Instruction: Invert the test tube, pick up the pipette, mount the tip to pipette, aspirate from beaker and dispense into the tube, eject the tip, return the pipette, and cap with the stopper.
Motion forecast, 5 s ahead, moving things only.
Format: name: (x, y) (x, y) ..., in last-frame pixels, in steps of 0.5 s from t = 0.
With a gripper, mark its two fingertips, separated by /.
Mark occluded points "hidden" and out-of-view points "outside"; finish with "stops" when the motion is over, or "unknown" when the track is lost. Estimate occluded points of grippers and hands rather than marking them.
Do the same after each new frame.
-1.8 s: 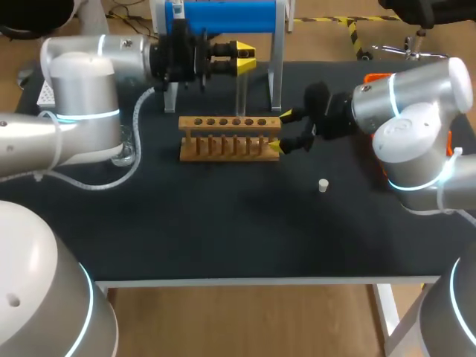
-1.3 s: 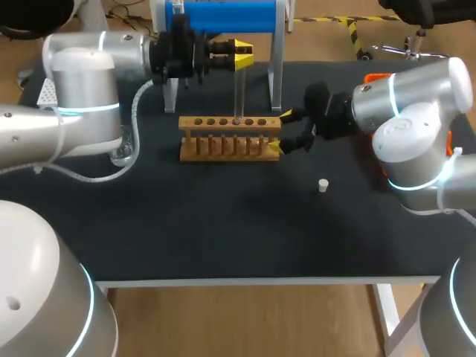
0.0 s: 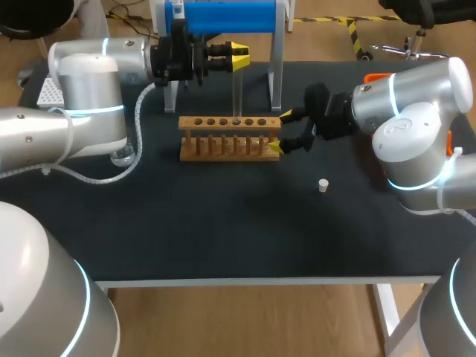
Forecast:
glass test tube: (237, 89) (237, 92) (236, 97) (236, 100) (235, 103) (235, 106) (235, 109) (235, 111) stops
robot's left gripper: (249, 50)/(250, 56) (249, 54)/(250, 60) (247, 59)/(247, 65) (246, 64)/(247, 70) (245, 66)/(246, 72) (244, 70)/(245, 75) (244, 74)/(245, 79) (244, 78)/(245, 84) (245, 79)/(246, 84) (245, 78)/(248, 91) (237, 71)/(239, 94)

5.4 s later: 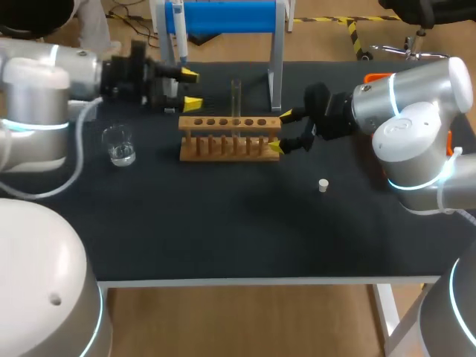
robot's left gripper: (201, 78)/(204, 100) (156, 92)/(163, 115) (154, 94)/(163, 117) (142, 93)/(154, 114) (91, 95)/(109, 112) (52, 107)/(78, 115) (37, 112)/(70, 118) (37, 112)/(73, 116) (37, 112)/(73, 116) (41, 102)/(75, 107) (41, 86)/(75, 90)

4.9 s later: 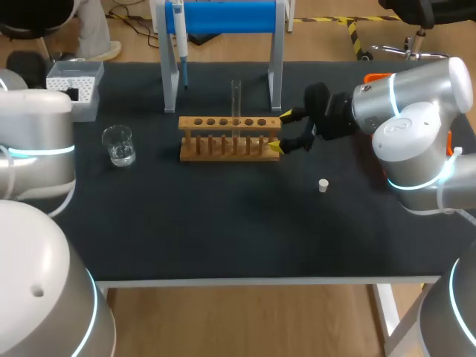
robot's left gripper: (40, 88)/(74, 92) (45, 79)/(78, 83) (51, 79)/(83, 82) (54, 77)/(80, 79) (59, 76)/(78, 77) (61, 79)/(78, 79) (62, 79)/(78, 80) (64, 79)/(78, 80) (65, 79)/(77, 80) (70, 80)/(72, 80) (70, 80)/(72, 80)

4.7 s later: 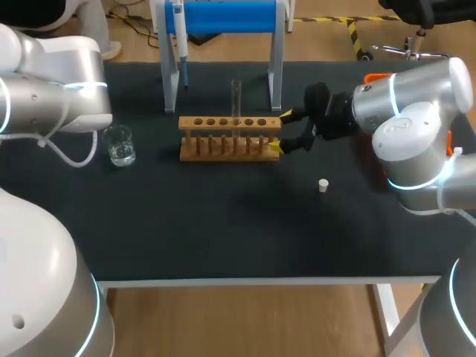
blue pipette tip: hidden hidden hidden hidden hidden hidden (99, 76) (92, 80) (133, 80) (180, 90) (215, 96)
robot's left gripper: (70, 80)/(72, 80) (69, 79)/(72, 79) (67, 72)/(69, 72) (64, 65)/(66, 65) (64, 55)/(66, 55) (85, 53)/(87, 53) (104, 70)/(106, 72) (90, 70)/(91, 71) (134, 64)/(135, 66) (183, 81)/(183, 83) (226, 87)/(226, 89)

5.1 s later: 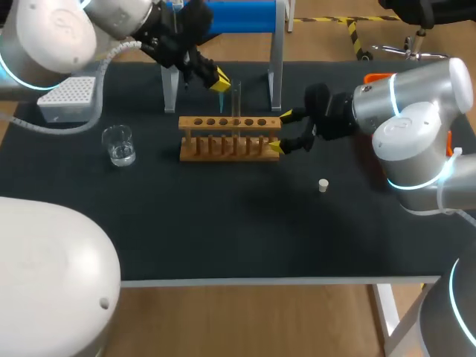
robot's right gripper: (269, 146)/(278, 122) (269, 146)/(278, 122) (269, 146)/(278, 122) (266, 143)/(273, 116) (264, 136)/(264, 104) (240, 126)/(237, 94) (222, 114)/(221, 86) (210, 108)/(209, 81) (205, 104)/(204, 86) (204, 103)/(202, 88) (203, 99)/(201, 88)

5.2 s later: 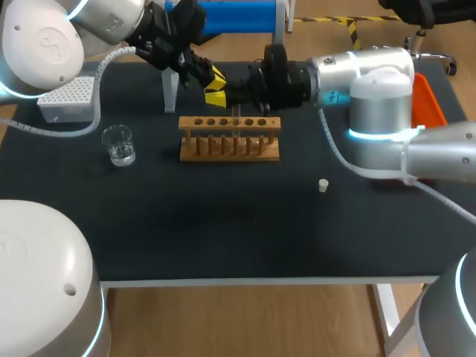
blue pipette tip: (217, 94) (251, 103) (285, 111) (319, 120) (353, 138) (360, 143) stops
robot's left gripper: (223, 82)/(224, 84) (223, 78)/(227, 92) (221, 71)/(229, 99) (221, 71)/(229, 100) (221, 72)/(229, 100) (221, 72)/(229, 100) (221, 72)/(229, 100) (218, 72)/(227, 99) (167, 72)/(187, 91) (137, 58)/(167, 72) (127, 51)/(161, 61)
robot's right gripper: (203, 97)/(202, 94) (209, 97)/(209, 95) (251, 108)/(251, 106) (303, 122)/(303, 120) (340, 140)/(340, 138) (346, 144)/(346, 142) stops

